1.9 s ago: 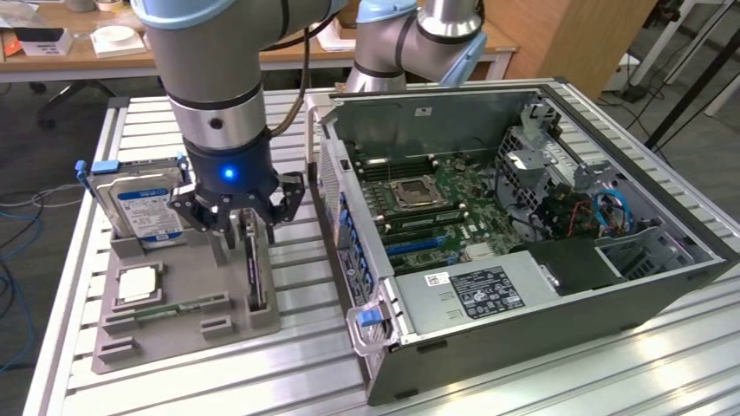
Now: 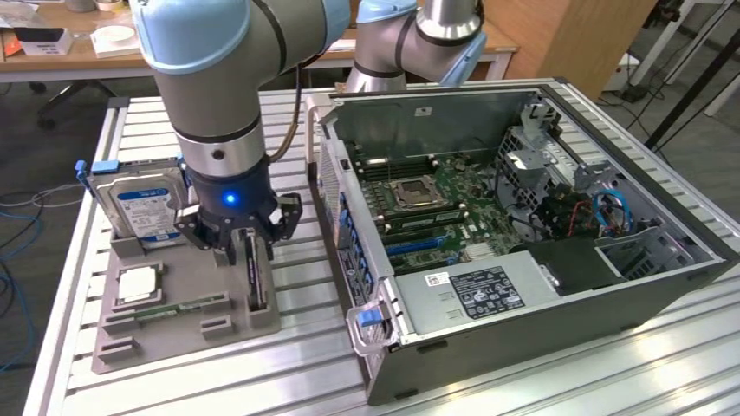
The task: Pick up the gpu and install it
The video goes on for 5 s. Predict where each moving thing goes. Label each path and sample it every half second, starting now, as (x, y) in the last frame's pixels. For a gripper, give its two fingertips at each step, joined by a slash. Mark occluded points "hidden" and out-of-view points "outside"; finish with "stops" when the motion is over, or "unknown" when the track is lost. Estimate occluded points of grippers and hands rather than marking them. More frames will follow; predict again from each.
black graphics card: (252, 267) (252, 267) (252, 267) (252, 267) (253, 268) (253, 268) (253, 268) (253, 268) (252, 263) (249, 254) (246, 243)
gripper: (269, 257)/(235, 261) (269, 258)/(235, 262) (268, 258)/(235, 262) (260, 260)/(244, 262) (259, 260)/(245, 262) (259, 260)/(245, 262) (259, 260)/(245, 262) (259, 260)/(245, 262) (258, 255)/(244, 257) (256, 245)/(242, 247) (254, 234)/(240, 235)

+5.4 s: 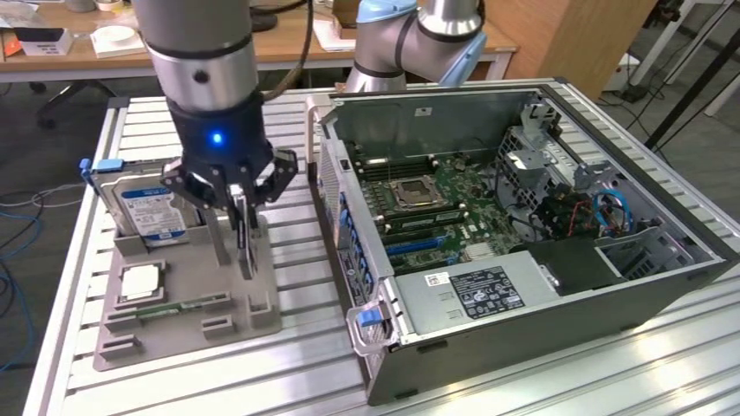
black graphics card: (244, 233) (241, 220) (238, 207) (236, 194) (234, 181) (231, 169) (231, 169) (230, 167) (228, 165) stops
gripper: (253, 224)/(238, 226) (250, 212)/(235, 213) (248, 198)/(232, 199) (245, 183)/(228, 184) (243, 169)/(225, 171) (240, 158)/(222, 159) (240, 157)/(222, 158) (240, 157)/(222, 158) (237, 157)/(219, 158) stops

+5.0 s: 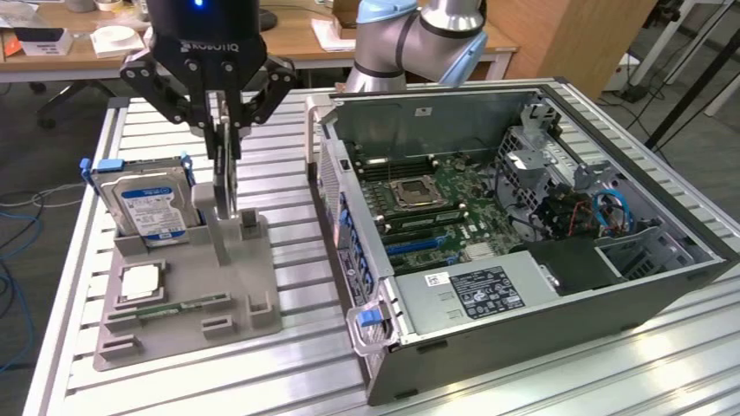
black graphics card: (224, 163) (227, 162) (230, 160) (233, 159) (236, 157) (249, 156) (262, 154) (275, 152) (288, 151) (299, 149) (310, 148)
gripper: (234, 155)/(216, 155) (232, 150)/(214, 150) (235, 150)/(216, 150) (235, 150)/(217, 150) (244, 149)/(227, 149) (258, 147)/(240, 148) (271, 146)/(254, 147) (282, 145)/(265, 145) (293, 144)/(276, 144) (303, 143)/(287, 143) (310, 142)/(294, 142)

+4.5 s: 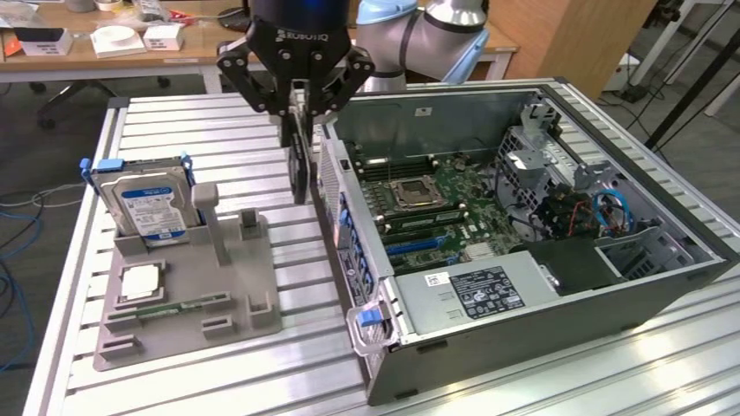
black graphics card: (299, 149) (310, 148) (320, 146) (332, 145) (343, 144) (354, 143) (363, 142) (373, 141) (382, 140) (390, 139) (398, 137)
gripper: (303, 143)/(287, 143) (310, 142)/(294, 142) (322, 141)/(307, 141) (335, 139)/(319, 140) (346, 138)/(331, 138) (355, 137)/(340, 137) (362, 137)/(347, 138) (372, 137)/(357, 137) (380, 136)/(366, 137) (387, 135)/(373, 136) (397, 134)/(382, 135)

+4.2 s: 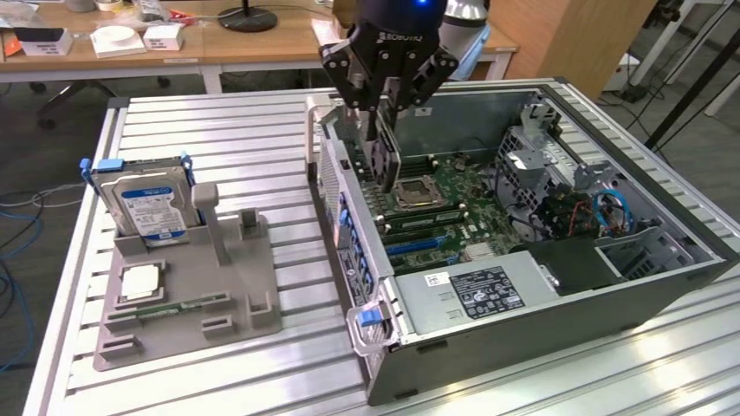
black graphics card: (385, 140) (393, 138) (401, 137) (409, 135) (418, 134) (425, 132) (433, 129) (440, 127) (447, 125) (461, 122) (471, 119)
gripper: (383, 136)/(368, 136) (391, 135)/(377, 136) (400, 134)/(386, 135) (408, 132)/(394, 133) (415, 131)/(401, 131) (420, 127)/(406, 128) (425, 123)/(412, 123) (437, 120)/(425, 121) (452, 119)/(440, 119) (466, 117)/(454, 118) (478, 116)/(466, 117)

